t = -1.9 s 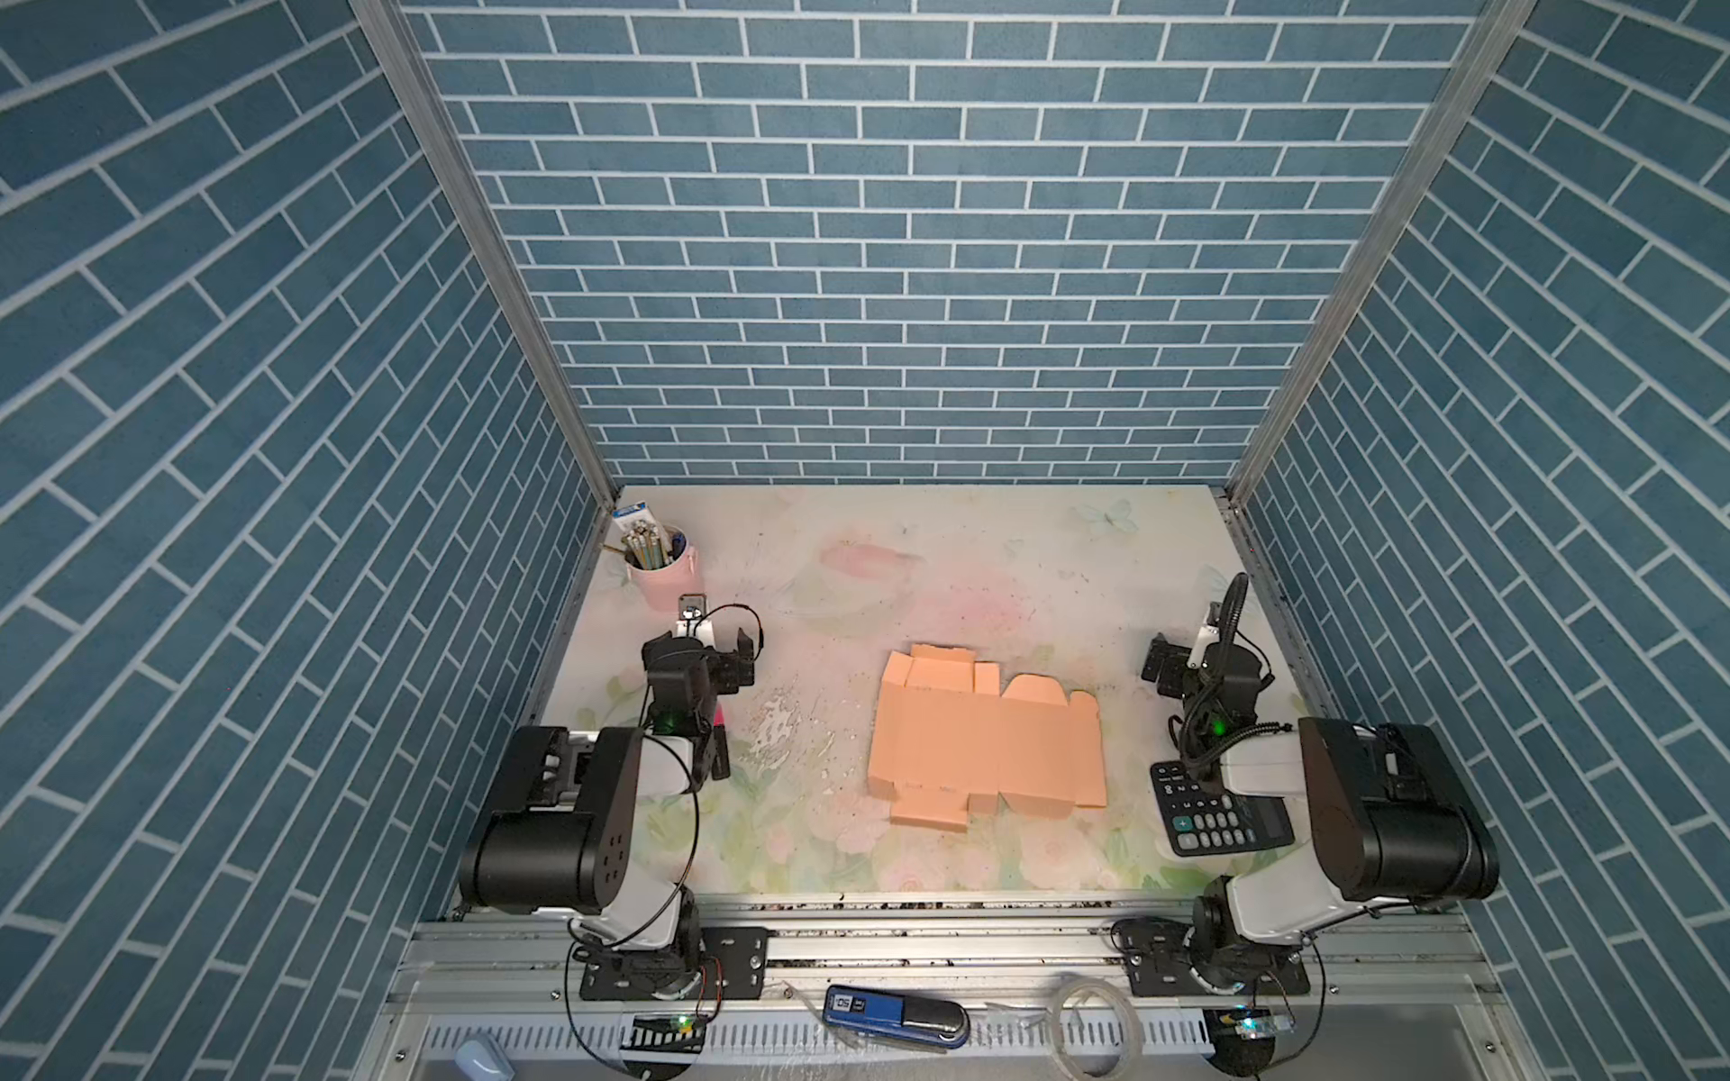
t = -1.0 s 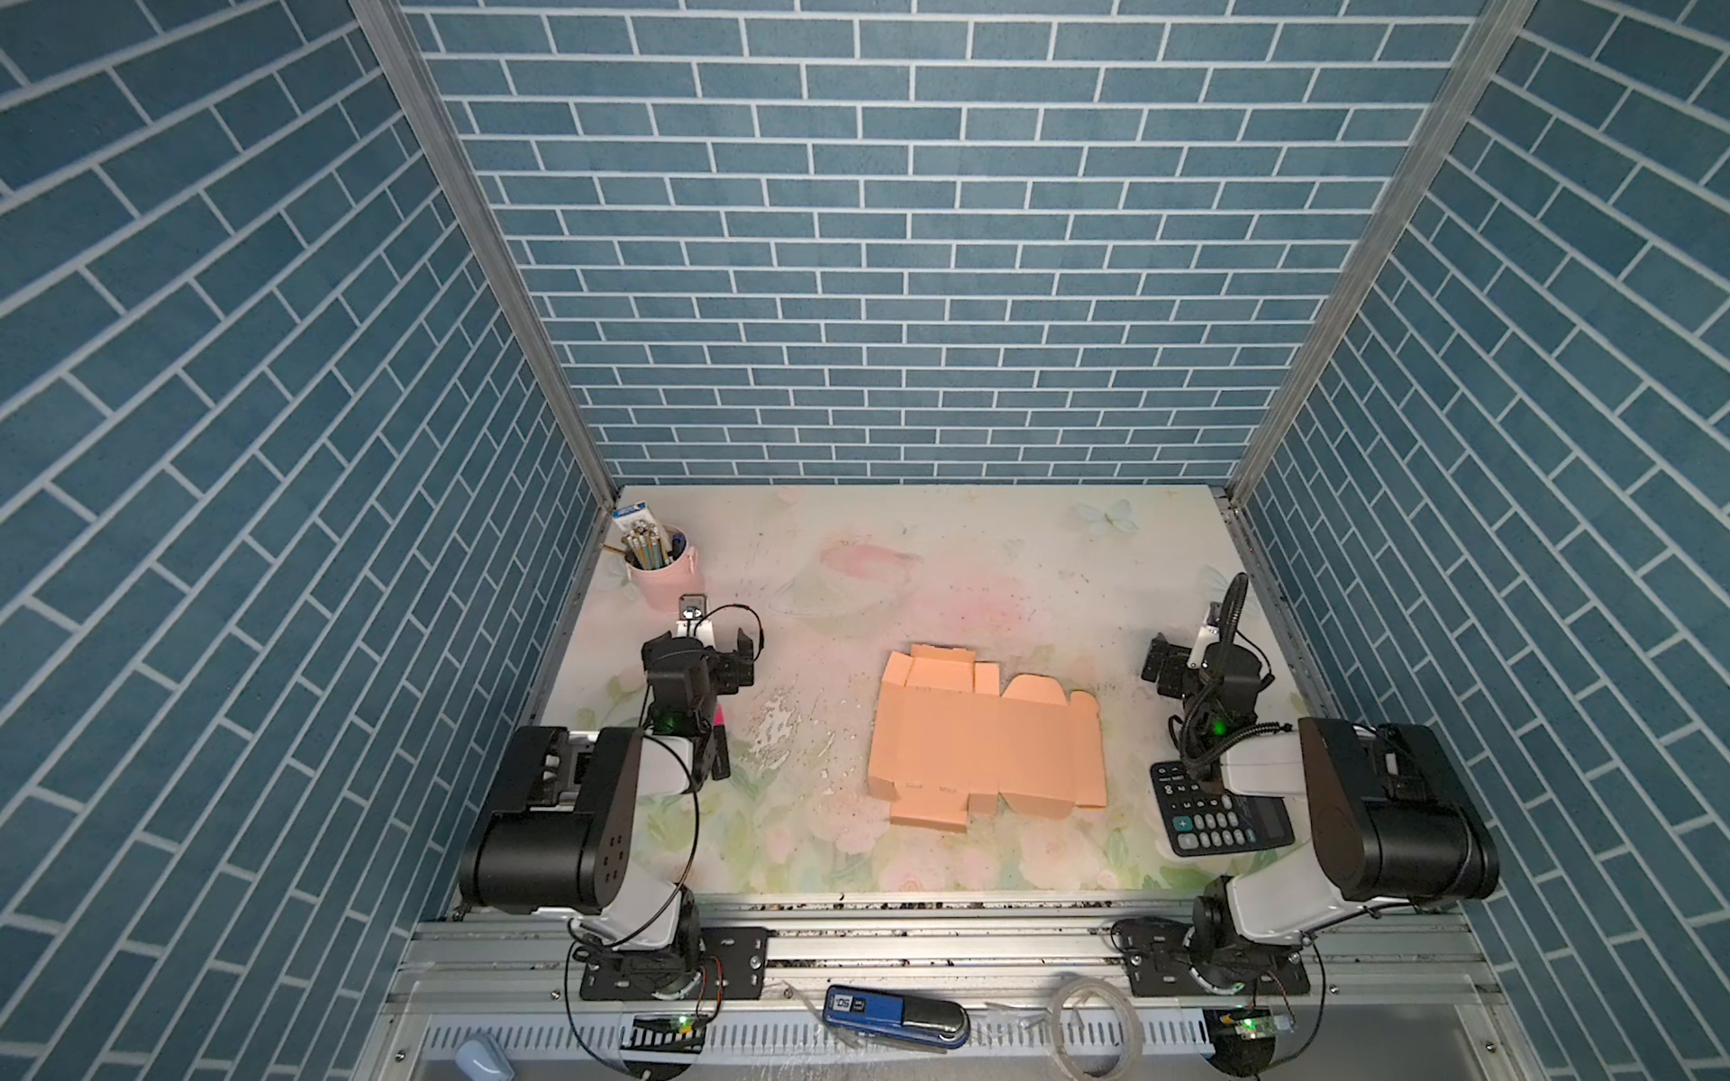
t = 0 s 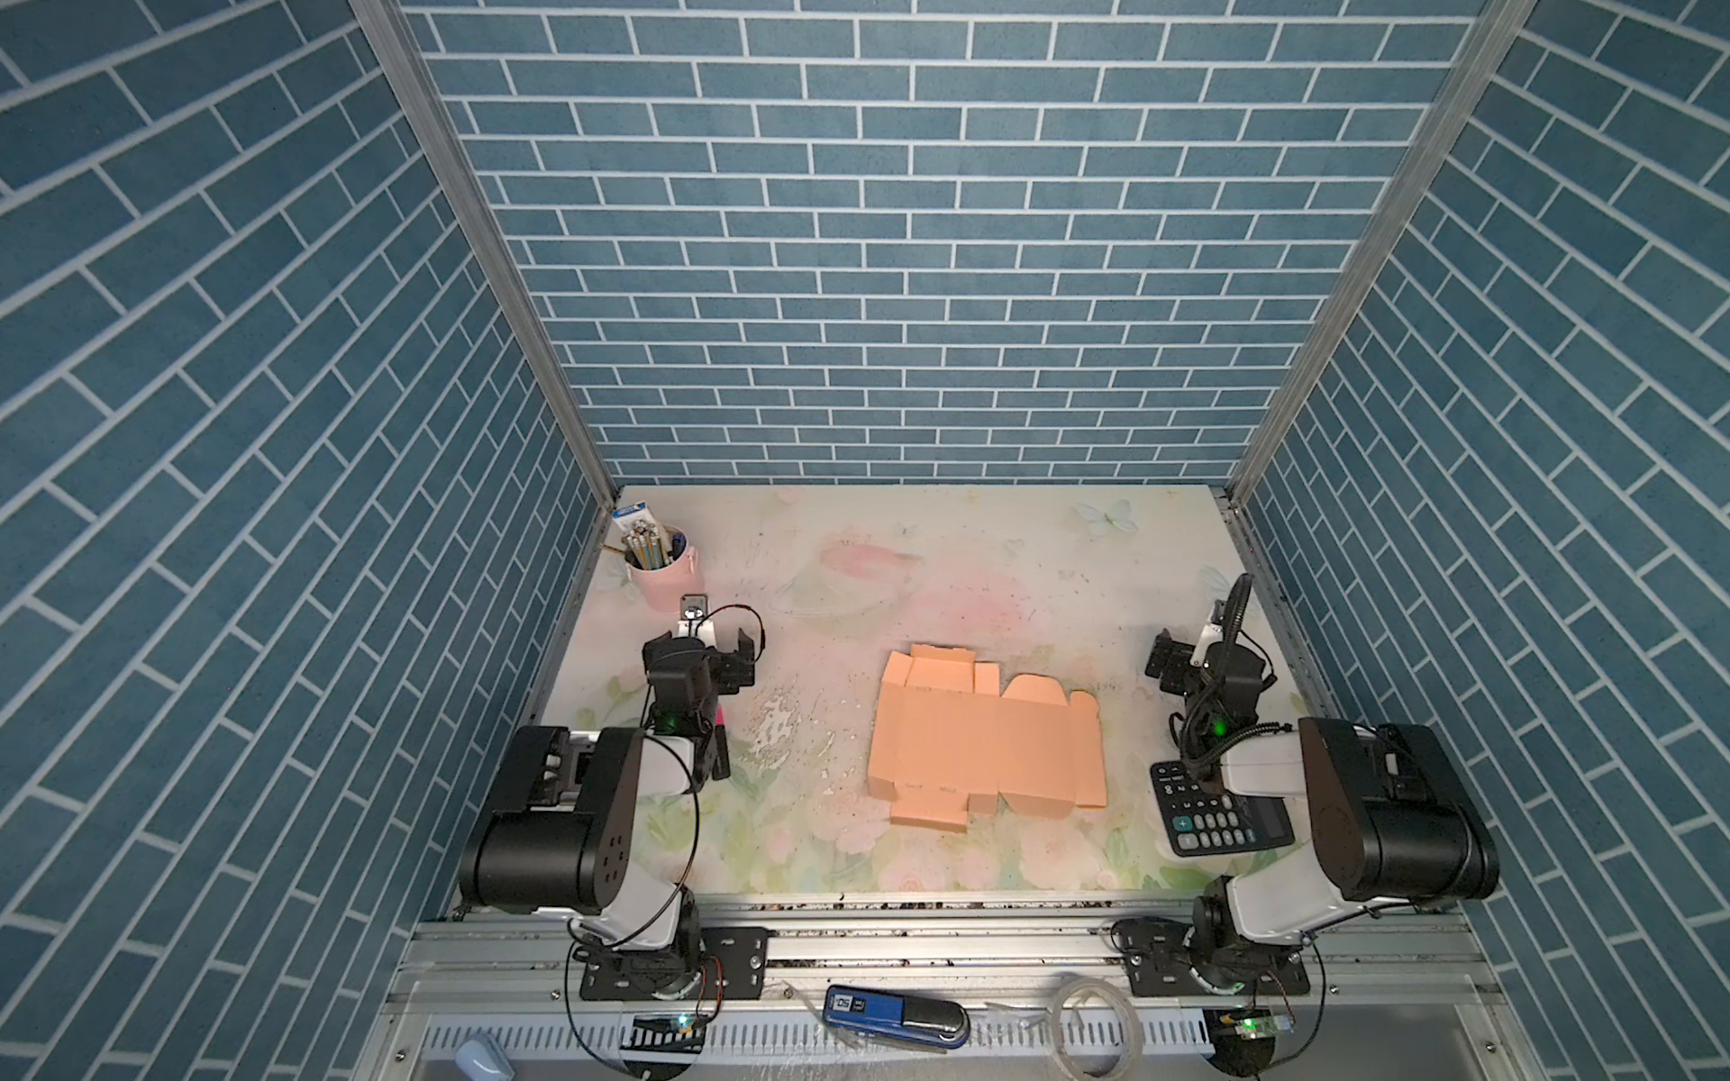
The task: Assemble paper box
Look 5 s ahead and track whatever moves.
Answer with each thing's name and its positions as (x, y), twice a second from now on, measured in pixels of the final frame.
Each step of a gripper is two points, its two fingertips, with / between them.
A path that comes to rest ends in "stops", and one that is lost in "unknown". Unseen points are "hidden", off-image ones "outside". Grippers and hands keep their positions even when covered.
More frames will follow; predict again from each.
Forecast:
robot's left gripper: (674, 635)/(740, 634) (666, 618)/(733, 616) (691, 583)/(761, 587) (748, 584)/(817, 592) (783, 668)/(851, 680) (791, 698)/(859, 706) (795, 711)/(858, 704) (789, 723)/(851, 713) (784, 726)/(846, 713) (782, 724)/(844, 711) (782, 707)/(843, 694)
robot's right gripper: (1167, 634)/(1232, 649) (1171, 639)/(1234, 655) (1188, 623)/(1250, 639) (1207, 598)/(1259, 621) (1080, 629)/(1124, 630) (987, 647)/(1021, 626) (964, 665)/(989, 633) (944, 661)/(961, 629) (944, 663)/(948, 653) (940, 654)/(940, 653) (969, 639)/(969, 639)

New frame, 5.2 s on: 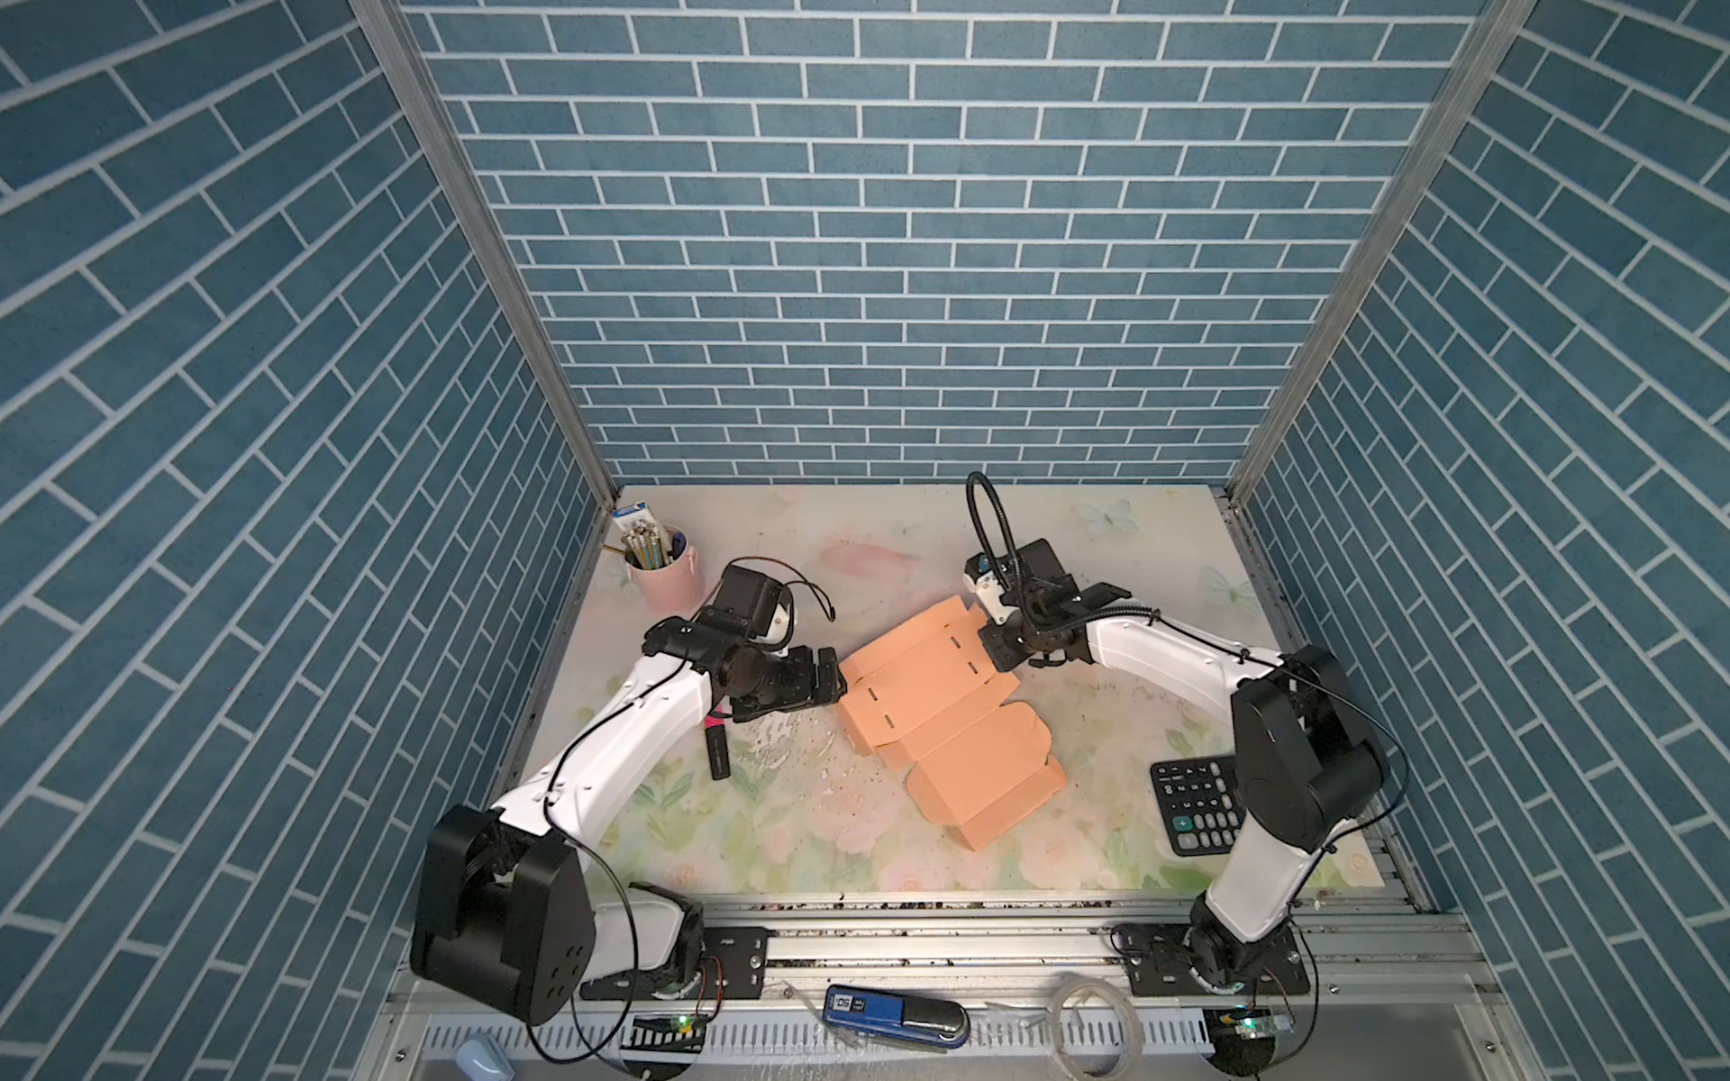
orange cardboard box blank: (951, 719) (946, 724) (941, 727) (932, 720) (926, 715) (924, 711) stops
robot's left gripper: (783, 703)/(845, 689) (813, 679)/(872, 674) (835, 644)/(886, 641) (857, 637)/(894, 636) (851, 631)/(888, 631) (864, 621)/(889, 621) (881, 620)/(888, 620) (877, 620)/(878, 620) stops
robot's right gripper: (988, 639)/(989, 639) (1019, 665)/(1020, 665) (1023, 679)/(1023, 679) (1016, 672)/(1016, 672) (1011, 668)/(1011, 668) (1009, 668)/(1009, 668) (1010, 666)/(1011, 666) (1012, 668)/(1013, 668) (999, 651)/(1023, 651) (991, 611)/(1012, 607) (984, 614)/(1000, 611)

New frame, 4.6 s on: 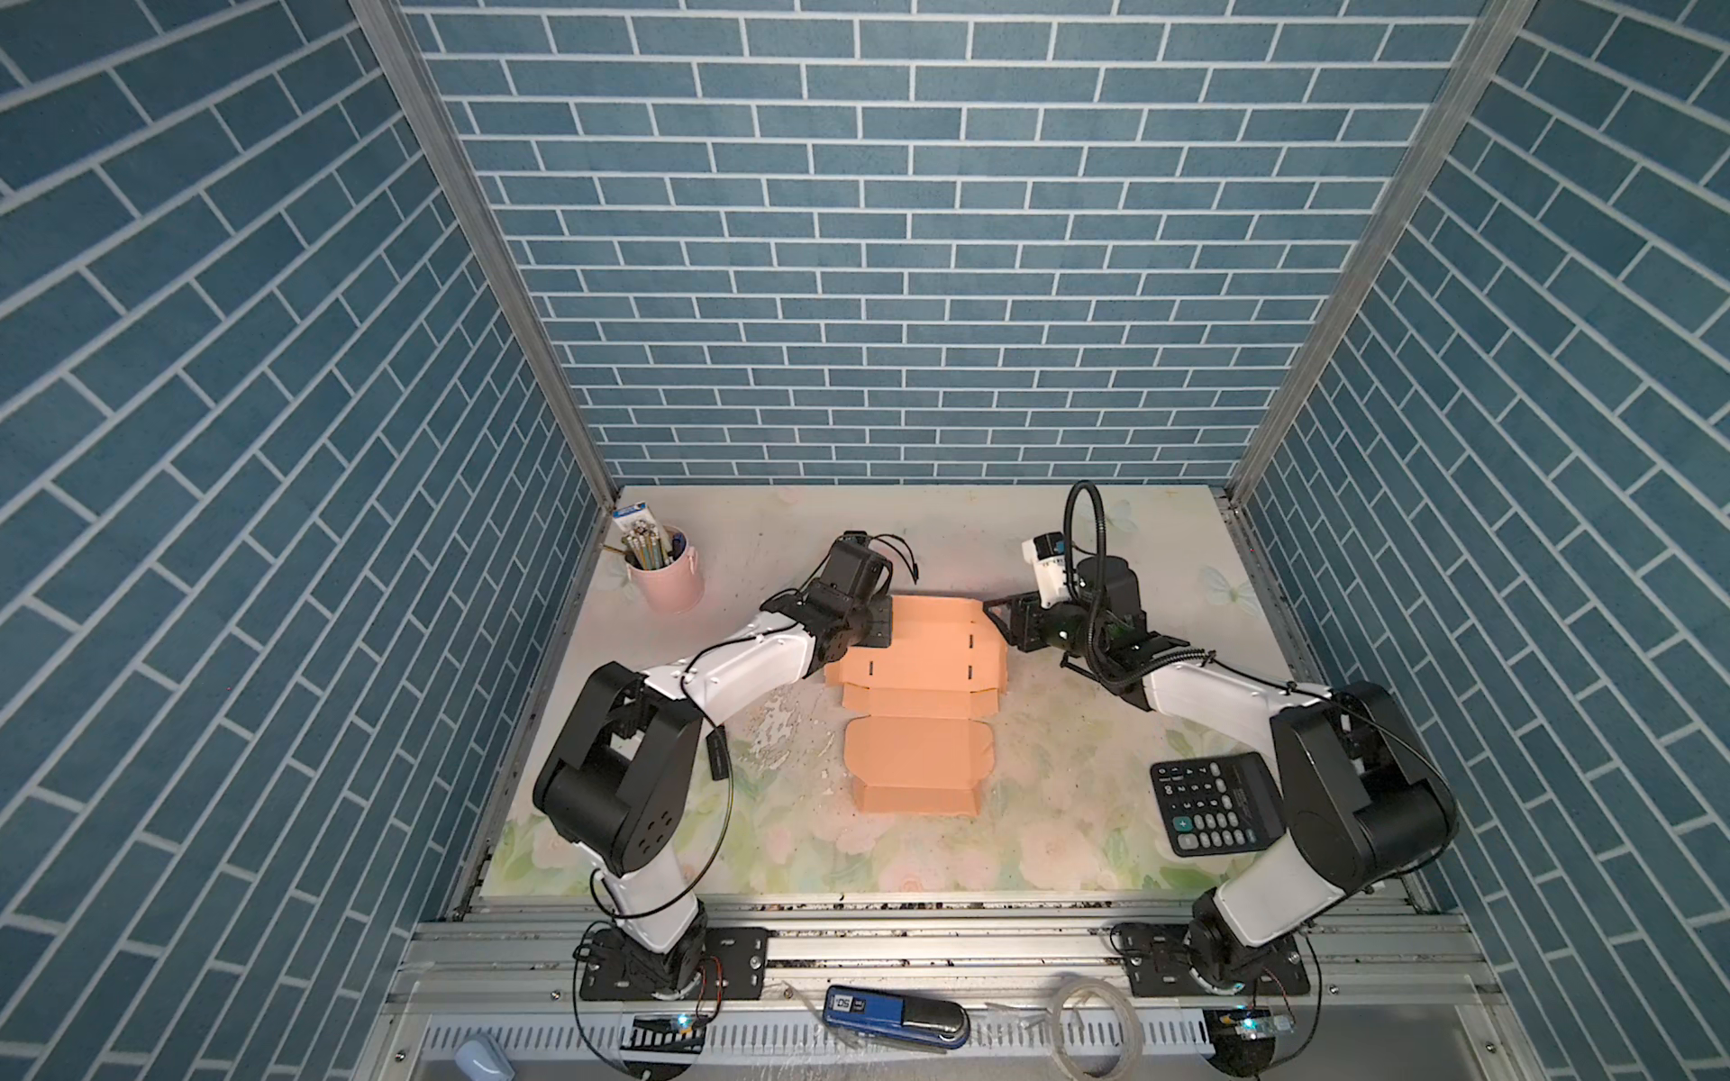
robot's left gripper: (871, 615)/(871, 615) (870, 615)/(871, 615) (868, 617)/(869, 617) (868, 617)/(869, 617) (868, 617)/(869, 617) (868, 619)/(869, 619) (868, 620)/(869, 620) (866, 625)/(867, 625) (868, 627)/(869, 627) (844, 607)/(891, 606) (785, 643)/(833, 639)
robot's right gripper: (986, 606)/(1007, 601) (982, 616)/(998, 613) (956, 616)/(969, 614) (963, 609)/(978, 609) (1005, 621)/(1023, 625) (1004, 637)/(1022, 642) (990, 629)/(995, 630) (994, 631)/(995, 631) (970, 638)/(970, 638) (985, 636)/(985, 636) (994, 636)/(994, 636)

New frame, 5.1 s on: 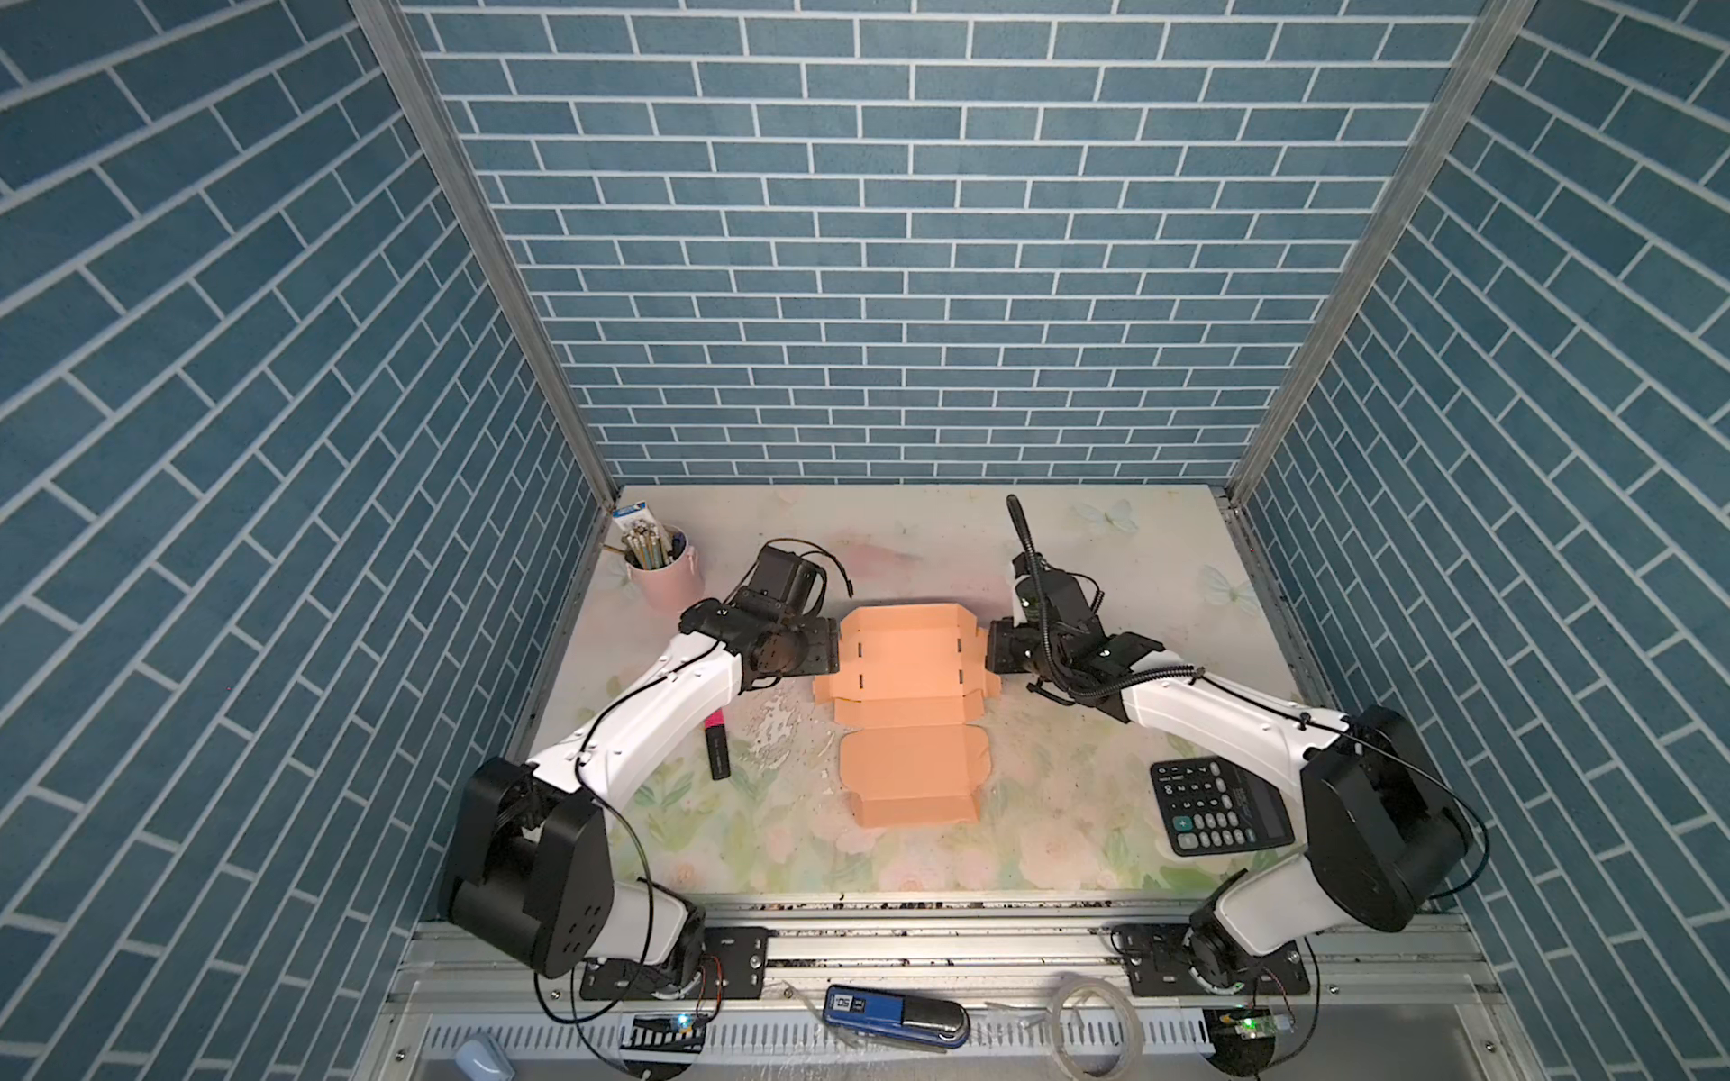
robot's left gripper: (785, 653)/(833, 649) (810, 669)/(840, 666) (829, 655)/(830, 655) (849, 658)/(850, 658) (889, 674)/(890, 674) (867, 665)/(891, 666) (814, 661)/(852, 660) (825, 678)/(834, 678) (830, 669)/(830, 669) stops
robot's right gripper: (992, 634)/(992, 634) (989, 634)/(989, 634) (989, 633)/(989, 633) (990, 630)/(991, 630) (987, 632)/(987, 632) (988, 633)/(988, 633) (995, 644)/(995, 644) (994, 641)/(995, 641) (996, 642)/(996, 642) (998, 595)/(1017, 590) (960, 583)/(974, 579)

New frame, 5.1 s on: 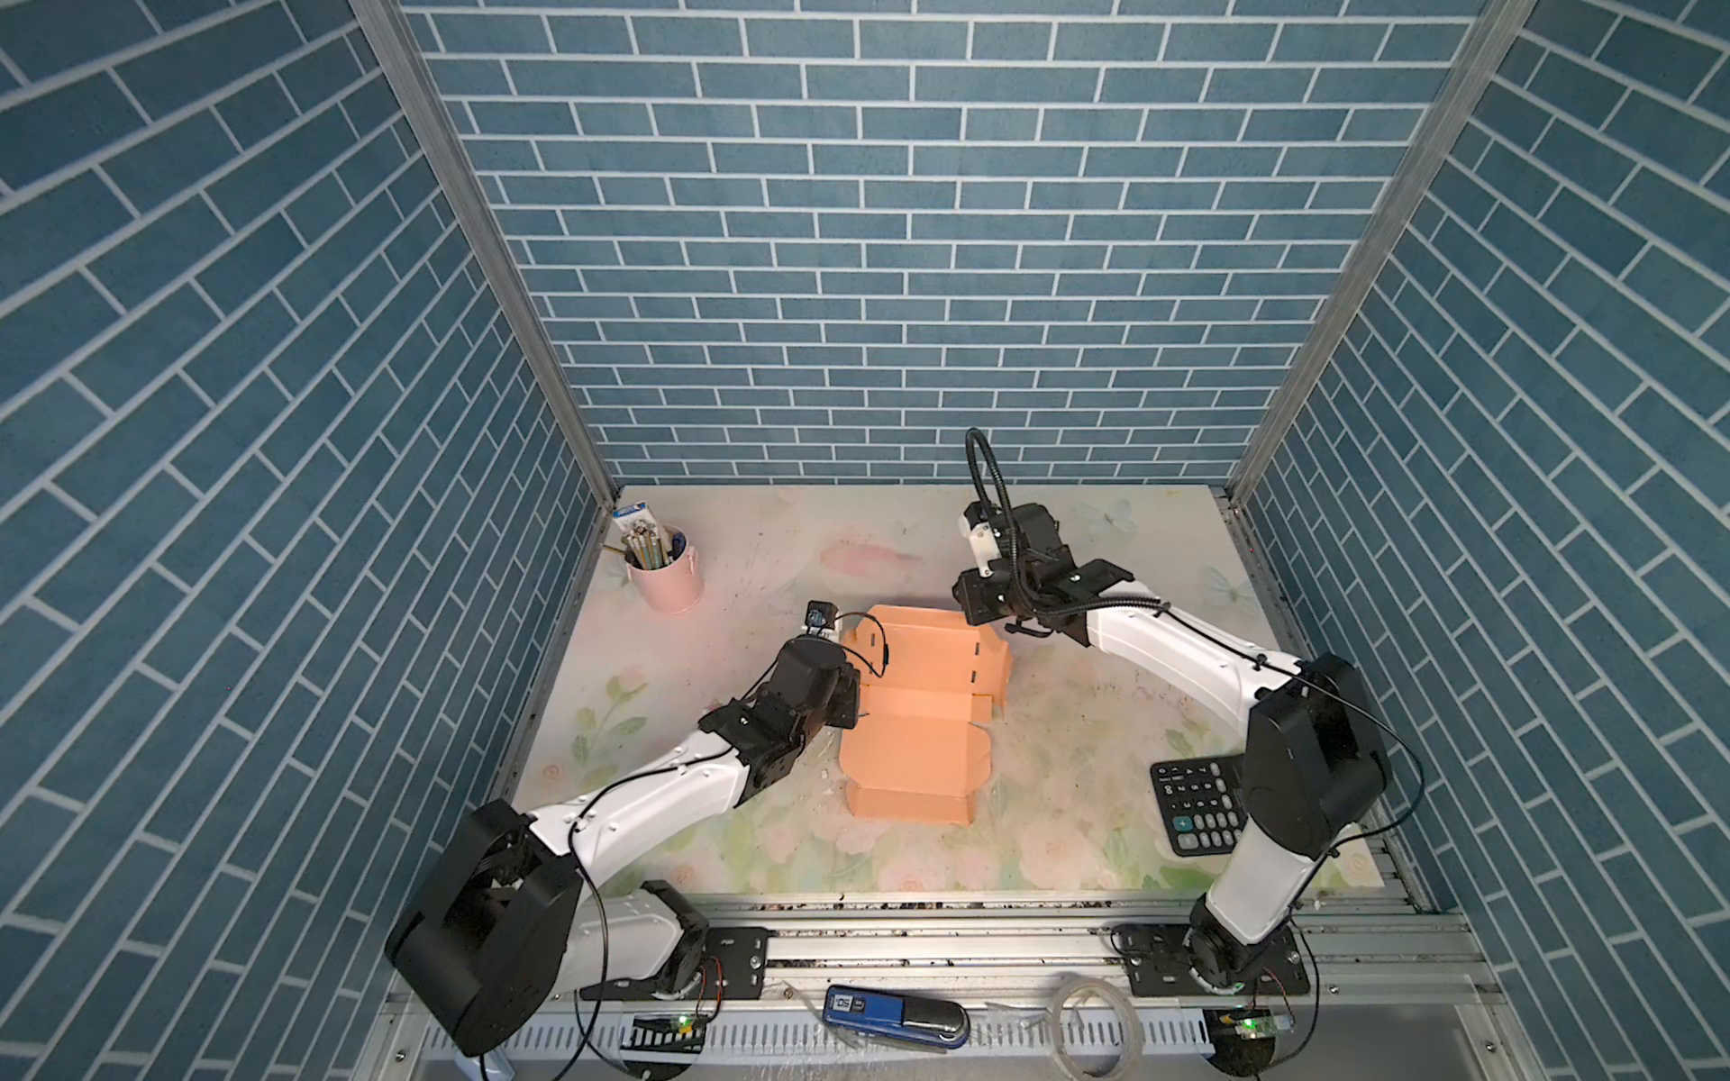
orange cardboard box blank: (919, 711) (919, 719) (917, 719) (916, 717) (914, 716) (914, 716) (912, 718) (907, 723) (902, 728) (893, 733) (887, 738)
robot's right gripper: (953, 592)/(967, 588) (951, 631)/(963, 627) (948, 629)/(961, 625) (941, 629)/(955, 619) (947, 641)/(960, 624) (955, 647)/(965, 631) (963, 644)/(968, 635) (959, 649)/(961, 645) (953, 660)/(954, 657) stops

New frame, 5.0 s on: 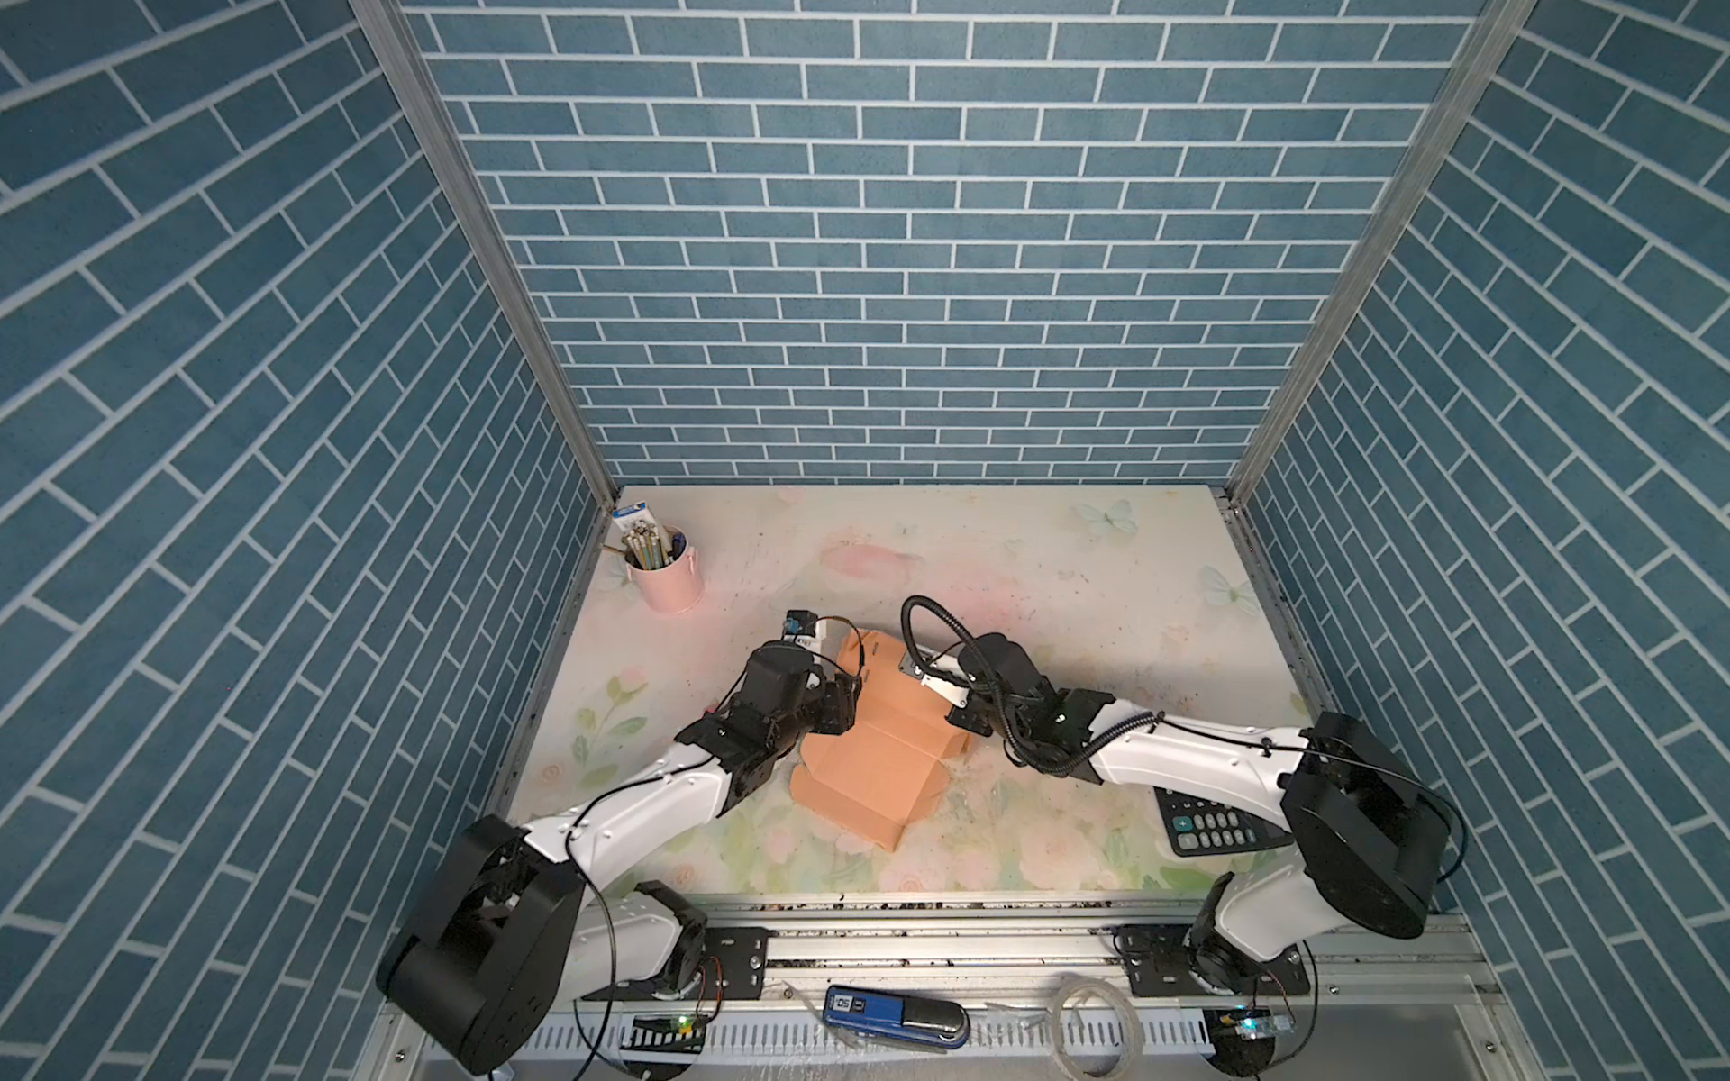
robot's left gripper: (825, 681)/(860, 683) (781, 663)/(816, 655) (784, 682)/(822, 673) (814, 671)/(849, 668) (831, 671)/(863, 672) (836, 662)/(868, 665) (833, 668)/(865, 672) (824, 669)/(858, 673) (816, 666)/(852, 672) (795, 677)/(833, 678) (802, 673)/(844, 676)
robot's right gripper: (951, 668)/(952, 665) (951, 670)/(952, 668) (950, 670)/(951, 668) (950, 671)/(951, 669) (950, 672)/(951, 670) (950, 676)/(951, 674) (944, 668)/(945, 666) (935, 669)/(935, 666) (929, 665)/(930, 661) (922, 683)/(922, 679) (952, 632)/(960, 618)

